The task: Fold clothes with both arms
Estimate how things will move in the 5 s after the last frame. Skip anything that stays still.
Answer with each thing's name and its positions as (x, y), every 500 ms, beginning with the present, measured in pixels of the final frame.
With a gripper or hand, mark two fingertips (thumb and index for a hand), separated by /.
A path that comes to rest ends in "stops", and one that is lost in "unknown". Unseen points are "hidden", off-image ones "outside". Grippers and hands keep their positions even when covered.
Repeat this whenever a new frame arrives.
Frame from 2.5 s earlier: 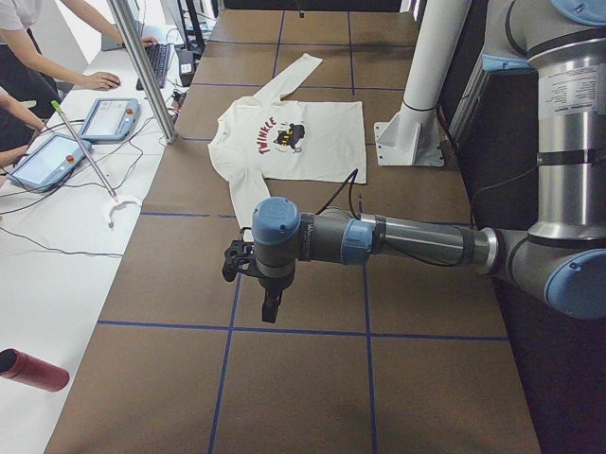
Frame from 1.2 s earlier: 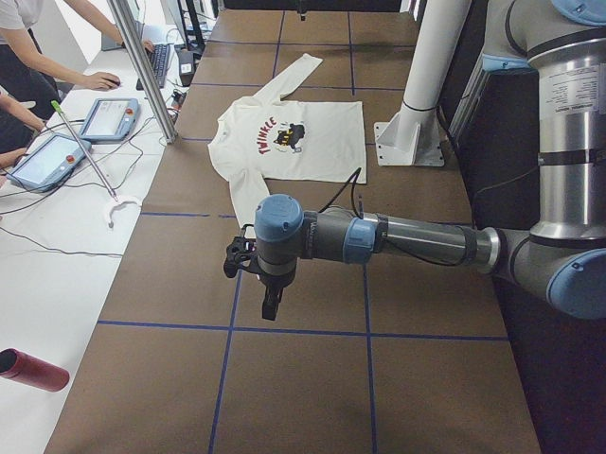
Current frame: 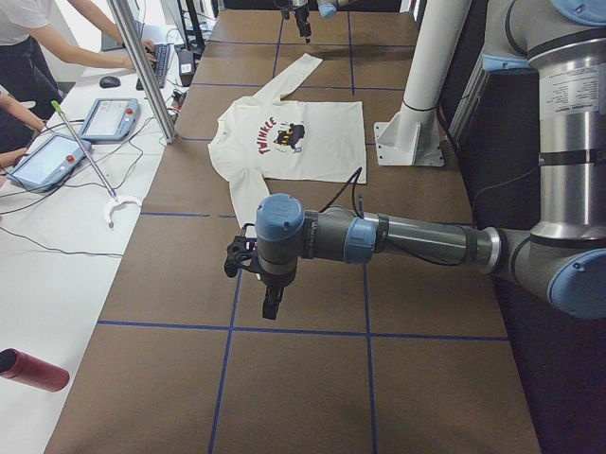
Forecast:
hand of person in white shirt (as seen in image) on the left: (137, 61)/(148, 65) (138, 62)/(148, 66) (138, 63)/(147, 68) (138, 63)/(147, 69) (137, 63)/(146, 70) (128, 68)/(137, 74) (118, 73)/(127, 79) (111, 77)/(120, 82) stops
robot's left gripper: (273, 314)/(282, 280) (272, 312)/(281, 278) (271, 310)/(281, 276) (271, 307)/(280, 274) (271, 305)/(280, 273) (271, 306)/(281, 273) (271, 307)/(281, 274) (274, 306)/(284, 273) (274, 303)/(284, 271) (273, 300)/(283, 267) (271, 295)/(282, 263)
robot's right gripper: (308, 43)/(303, 37) (301, 48)/(302, 42) (302, 54)/(304, 48) (303, 57)/(305, 52) (305, 57)/(307, 53) (305, 57)/(307, 53) (306, 57)/(307, 54) (306, 56)/(306, 56) (299, 55)/(299, 55) (288, 82)/(288, 82) (276, 122)/(276, 122)

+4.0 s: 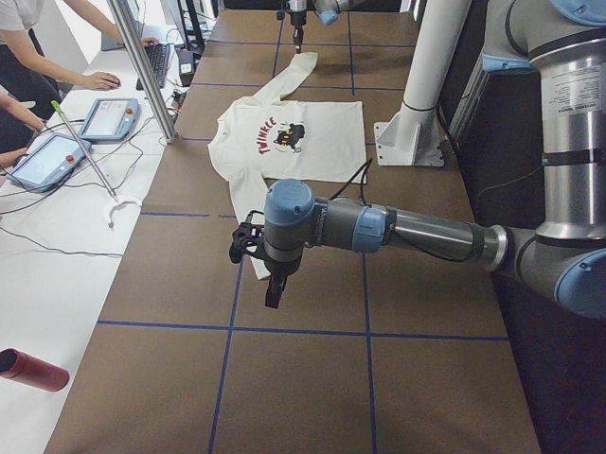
robot's left gripper: (274, 303)/(284, 270) (273, 299)/(283, 267) (271, 295)/(282, 263) (271, 291)/(282, 260) (273, 280)/(285, 248) (274, 261)/(284, 232) (258, 269)/(263, 243) (251, 279)/(256, 257) (259, 280)/(263, 261) (263, 282)/(266, 267) (266, 266)/(266, 265)
robot's right gripper: (298, 55)/(299, 55) (288, 84)/(288, 84) (276, 123)/(276, 123) (281, 157)/(281, 157) (283, 167)/(284, 165) (277, 163)/(284, 156) (282, 113)/(290, 108) (287, 72)/(295, 68) (290, 68)/(297, 64) stops

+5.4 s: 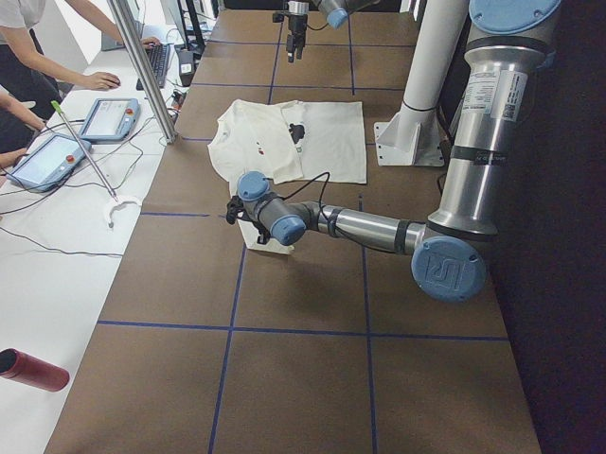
cream long-sleeve shirt: (282, 150) (284, 146) (287, 141) stops
robot's left gripper: (270, 234)/(270, 233) (264, 157)/(264, 156) (277, 100)/(277, 100) (285, 93)/(285, 93) (287, 95)/(287, 90) (289, 97)/(288, 83) (276, 118)/(279, 103) (268, 139)/(273, 124) (266, 143)/(271, 128) stops
robot's right gripper: (291, 63)/(298, 60) (293, 48)/(298, 44) (294, 40)/(298, 35) (295, 39)/(299, 34) (296, 39)/(299, 34) (299, 47)/(302, 42) (311, 73)/(317, 67) (335, 97)/(342, 92) (347, 103)/(354, 98) (353, 105)/(359, 99) (355, 106)/(361, 100)

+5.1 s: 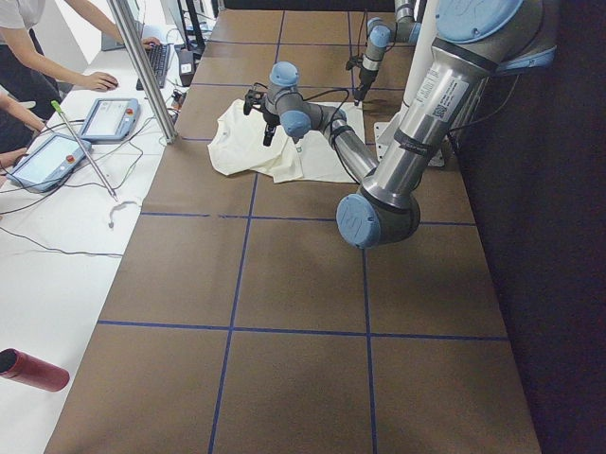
hand of person in white shirt (as seen in image) on the left: (109, 77)/(118, 82) (109, 77)/(118, 82) (109, 77)/(118, 82) (109, 77)/(118, 82) (110, 77)/(119, 82) (111, 77)/(119, 82) (111, 77)/(119, 82) (112, 77)/(121, 83) (132, 79)/(142, 87) (122, 79)/(132, 86) (111, 78)/(120, 84)
robot's left gripper: (266, 145)/(271, 130) (266, 147)/(270, 132) (269, 149)/(272, 133) (312, 161)/(309, 147) (349, 179)/(343, 166) (358, 182)/(352, 170) (363, 183)/(357, 172) (363, 184)/(358, 174) (366, 185)/(360, 176) (364, 181)/(363, 180) (371, 168)/(370, 167)

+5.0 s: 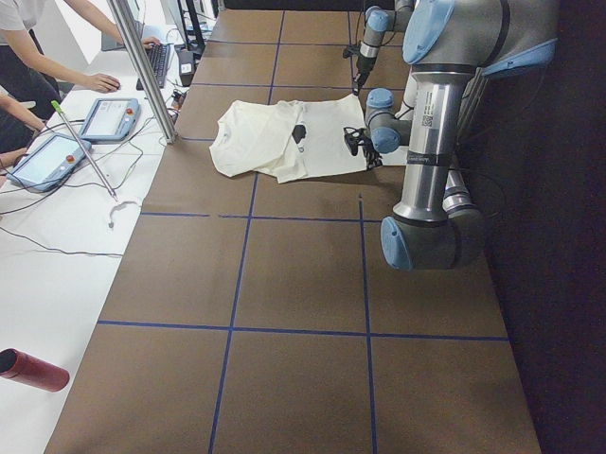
cream long-sleeve shirt: (291, 139) (295, 138) (292, 139) (283, 141) (273, 141) (266, 142) (262, 143) stops
hand of person in white shirt (as seen in image) on the left: (111, 78)/(120, 84) (111, 77)/(120, 83) (110, 77)/(120, 82) (110, 77)/(119, 82) (110, 78)/(119, 84) (110, 78)/(119, 84) (110, 78)/(119, 84) (110, 78)/(119, 84) (109, 78)/(118, 83) (105, 72)/(114, 76) (110, 49)/(114, 56)
hand of person in white shirt (as seen in image) on the right: (150, 45)/(161, 43) (150, 45)/(161, 43) (150, 45)/(161, 43) (150, 45)/(160, 43) (150, 45)/(160, 43) (150, 45)/(160, 43) (150, 45)/(160, 43) (150, 45)/(160, 43) (149, 45)/(159, 43) (143, 41)/(152, 38) (108, 30)/(116, 26)
hand of person in black shirt (as seen in image) on the right: (40, 130)/(47, 129) (40, 130)/(47, 129) outside outside (5, 151)/(9, 157) stops
robot's left gripper: (370, 168)/(370, 168) (382, 152)/(382, 151) (360, 144)/(359, 144) (317, 147)/(317, 147) (266, 160)/(266, 160) (241, 172)/(241, 172) (236, 177)/(236, 177) (235, 182)/(234, 175) (235, 180)/(234, 170) (235, 177)/(234, 167) (235, 174)/(234, 164)
robot's right gripper: (356, 95)/(356, 95) (360, 82)/(360, 82) (347, 82)/(347, 82) (319, 89)/(319, 89) (277, 92)/(277, 92) (255, 99)/(255, 99) (247, 101)/(247, 100) (242, 101)/(244, 99) (249, 100)/(257, 94) (282, 99)/(292, 94) (290, 103)/(299, 99)

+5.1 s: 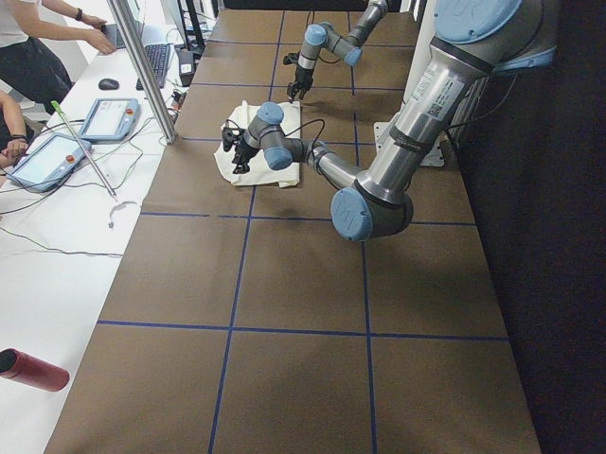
cream long-sleeve shirt: (261, 143) (261, 143) (268, 139) (280, 134) (293, 129) (307, 125) (321, 121) stops
hand of person in white shirt (as seen in image) on the left: (111, 43)/(115, 50) (95, 37)/(99, 44) outside outside outside outside outside outside outside outside outside
hand of person in black shirt (as seen in image) on the left: (21, 150)/(19, 157) (21, 150)/(19, 157) (21, 150)/(19, 157) (21, 150)/(19, 157) (23, 148)/(23, 154) (29, 144)/(32, 147) (35, 139)/(41, 141) (37, 130)/(42, 134) (38, 121)/(43, 128) (42, 119)/(47, 124) (47, 116)/(52, 120)
hand of person in black shirt (as seen in image) on the right: (5, 151)/(10, 156) (6, 151)/(12, 156) (7, 150)/(12, 156) (7, 150)/(12, 156) (12, 146)/(17, 152) (26, 135)/(30, 141) (40, 124)/(43, 131) (38, 122)/(40, 128) (34, 120)/(35, 127) (35, 97)/(38, 103) (36, 72)/(42, 78)
robot's left gripper: (235, 174)/(234, 164) (235, 172)/(234, 162) (235, 169)/(234, 159) (236, 160)/(235, 150) (255, 151)/(254, 139) (282, 143)/(280, 131) (306, 146)/(301, 135) (323, 158)/(318, 148) (325, 161)/(320, 152) (318, 161)/(314, 152) (314, 160)/(313, 157)
robot's right gripper: (291, 104)/(300, 100) (294, 105)/(300, 103) (300, 105)/(301, 105) (312, 93)/(312, 93) (358, 84)/(358, 84) (377, 87)/(381, 83) (342, 78)/(355, 72) (325, 74)/(339, 70) stops

